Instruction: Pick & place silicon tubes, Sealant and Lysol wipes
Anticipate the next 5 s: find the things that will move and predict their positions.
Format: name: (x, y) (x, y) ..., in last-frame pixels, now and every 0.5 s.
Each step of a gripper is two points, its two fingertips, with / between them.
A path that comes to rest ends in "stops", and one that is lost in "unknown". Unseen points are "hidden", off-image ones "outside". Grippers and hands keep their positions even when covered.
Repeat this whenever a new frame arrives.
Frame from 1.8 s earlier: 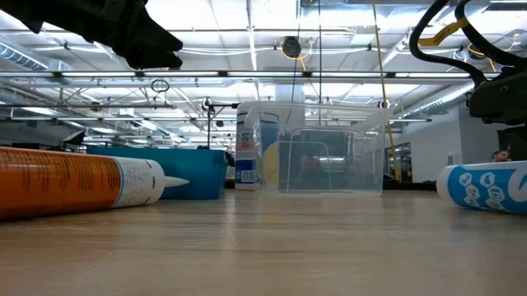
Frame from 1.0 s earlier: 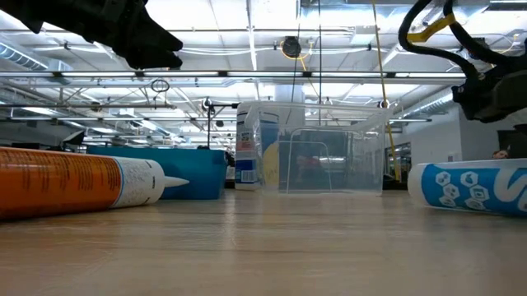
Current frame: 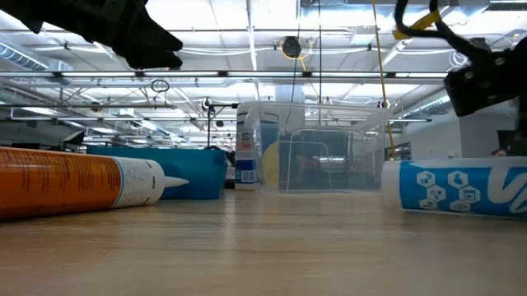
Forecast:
blue silicone sealant tube with white lettering: (502, 188) (473, 188) (441, 187) (431, 176) (411, 110) (387, 64) (359, 45) (343, 60) (339, 62) (339, 60) (327, 54)
robot's left gripper: (184, 62)/(184, 48) (184, 62)/(184, 48) (184, 62)/(184, 48) (184, 62)/(184, 48) (184, 62)/(184, 48) (184, 62)/(184, 48) (184, 62)/(184, 48) (184, 62)/(184, 48) (184, 62)/(185, 47) (188, 51)/(189, 32) (188, 51)/(189, 31)
robot's right gripper: outside outside (454, 231)/(457, 221) (422, 207)/(428, 200) (394, 142)/(400, 143) (367, 70)/(366, 82) (345, 46)/(339, 64) (333, 69)/(330, 78) (330, 68)/(327, 72) (331, 72)/(327, 75) (330, 68)/(327, 73)

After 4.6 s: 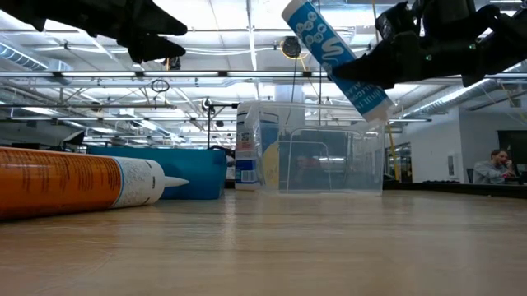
blue silicone sealant tube with white lettering: (338, 59) (324, 53) (309, 47) (290, 41) (254, 38) (238, 43) (237, 41) (235, 41) (235, 41) (235, 45) (221, 45)
robot's left gripper: (188, 51)/(189, 32) (188, 50)/(189, 30) (189, 54)/(192, 36) (214, 59)/(221, 41) (227, 39)/(225, 16) (228, 29)/(228, 4) (227, 27)/(229, 2) (231, 29)/(232, 4) (231, 25)/(232, 7) (231, 24)/(232, 12) (222, 22)/(221, 10)
robot's right gripper: (330, 70)/(327, 74) (330, 67)/(327, 72) (327, 63)/(325, 69) (283, 54)/(283, 61) (242, 47)/(241, 54) (229, 53)/(229, 60) (228, 48)/(228, 55) (226, 48)/(226, 55) (226, 49)/(226, 56) (226, 55)/(227, 63) (228, 63)/(229, 72)

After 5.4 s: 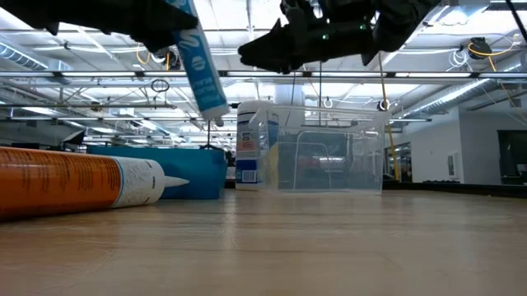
blue silicone sealant tube with white lettering: (193, 51) (165, 94) (148, 115) hidden hidden hidden hidden hidden hidden hidden hidden
robot's left gripper: (201, 32)/(200, 22) (176, 77)/(178, 70) (161, 103)/(169, 91) (148, 120)/(159, 107) (144, 125)/(160, 108) (149, 121)/(162, 105) stops
robot's right gripper: (240, 54)/(243, 62) (272, 54)/(274, 60) (278, 62)/(280, 68) (278, 62)/(280, 68) (278, 62)/(280, 68) (278, 58)/(278, 64) outside outside outside outside outside

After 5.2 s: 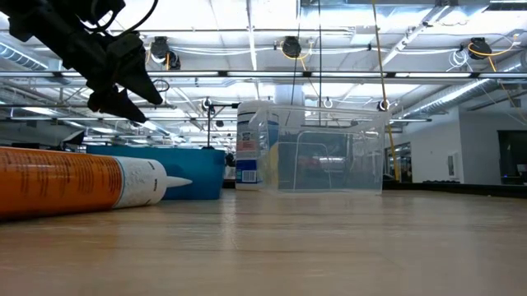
plain blue tube with white ends: hidden hidden hidden hidden (509, 185) (458, 183) (394, 166) (341, 148) (306, 136) (292, 105) (284, 68)
robot's left gripper: (149, 121)/(163, 104) (149, 121)/(163, 104) (149, 121)/(163, 104) (149, 121)/(163, 104) (150, 120)/(164, 102) (154, 116)/(168, 97) (154, 116)/(168, 98) (154, 116)/(168, 98) (154, 116)/(168, 98) (155, 115)/(169, 96) (172, 93)/(185, 67)
robot's right gripper: outside outside outside outside outside (451, 211)/(477, 213) (364, 176)/(383, 184) (322, 166)/(336, 173) (295, 148)/(300, 152) (281, 115)/(281, 121) (280, 78)/(275, 87)

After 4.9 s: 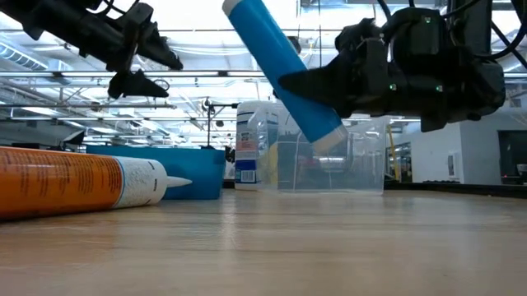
plain blue tube with white ends: (285, 71) (282, 61) (272, 54) (244, 41) (241, 32) (261, 19) (262, 29) (261, 32) (260, 22) (247, 24) (236, 23)
clear plastic bin: (321, 150) (320, 150) (305, 150) stops
robot's left gripper: (171, 95)/(184, 70) (174, 90)/(187, 64) (174, 88)/(187, 66) (173, 91)/(185, 73) (185, 92)/(190, 78) (193, 82)/(201, 66) (197, 71)/(202, 61) (201, 48)/(204, 36) (194, 6)/outside (211, 1)/outside outside
robot's right gripper: (279, 84)/(275, 94) (278, 74)/(275, 82) (267, 67)/(267, 77) (233, 48)/(235, 58) (234, 45)/(241, 51) (254, 29)/(258, 35) (260, 45)/(265, 47) (259, 48)/(264, 50) (255, 30)/(260, 35) (240, 33)/(246, 37) (228, 28)/(234, 34)

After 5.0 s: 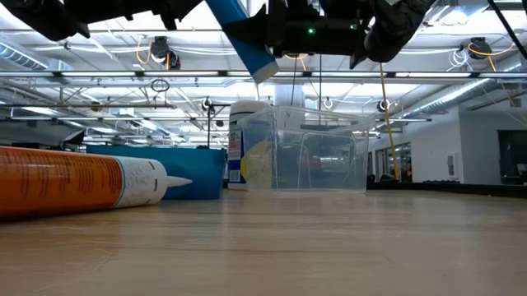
plain blue tube with white ends: (236, 23) (234, 27) (220, 32) (207, 37) (184, 75) (163, 113) (162, 120) (172, 138) (184, 153) hidden hidden
robot's left gripper: outside outside outside (217, 1)/outside (189, 45)/(193, 38) (176, 97)/(183, 89) (179, 112)/(185, 101) (178, 115)/(185, 100) (180, 113)/(185, 102) (180, 112)/(184, 102) (179, 92)/(183, 82)
robot's right gripper: (227, 29)/(233, 35) (226, 34)/(232, 40) (226, 36)/(232, 42) (228, 57)/(236, 61) (230, 61)/(238, 64) (234, 46)/(242, 50) (234, 47)/(242, 51) (234, 51)/(242, 55) (235, 55)/(242, 59) (235, 55)/(242, 59) (266, 85)/(270, 81)

